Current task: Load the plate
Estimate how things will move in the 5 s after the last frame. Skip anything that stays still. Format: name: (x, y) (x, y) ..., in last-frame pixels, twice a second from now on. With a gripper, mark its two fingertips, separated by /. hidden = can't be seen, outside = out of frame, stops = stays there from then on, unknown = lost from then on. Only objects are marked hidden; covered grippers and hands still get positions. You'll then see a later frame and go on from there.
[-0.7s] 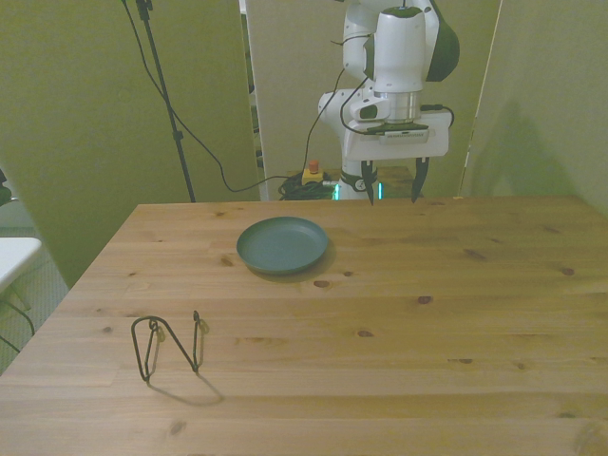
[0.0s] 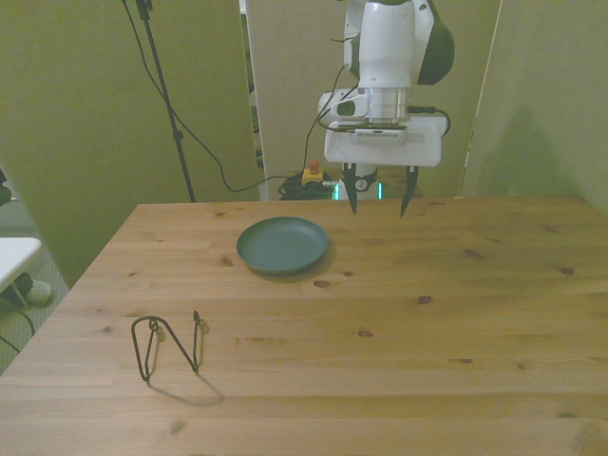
green plate: (282, 245) (282, 245) (282, 245) (282, 245) (282, 245) (282, 245) (280, 249) (279, 254) (273, 240) (253, 215) (240, 211)
robot gripper: (354, 215)/(401, 218) (325, 228)/(366, 242) (304, 242)/(341, 262) (296, 254)/(333, 275) (294, 261)/(327, 280) (301, 264)/(321, 276) (310, 264)/(316, 269) (317, 253)/(320, 254) (309, 217)/(312, 218) (287, 183)/(291, 184) (274, 176)/(278, 176)

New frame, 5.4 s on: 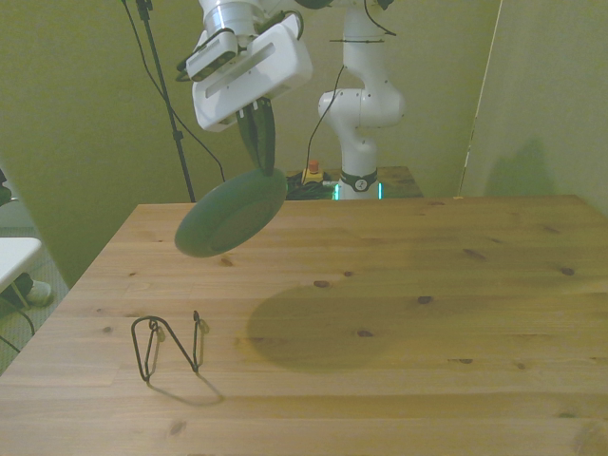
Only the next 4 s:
green plate: (231, 213) (193, 231) (156, 250) (119, 269) (120, 270) (103, 269) (104, 278) (132, 287) (132, 299)
robot gripper: (266, 175)/(270, 176) (230, 191)/(234, 192) (194, 207)/(198, 208) (158, 223)/(162, 224) (157, 223)/(161, 224) (136, 225)/(139, 227) (138, 237)/(142, 240) (169, 248)/(172, 250) (169, 259)/(174, 262)

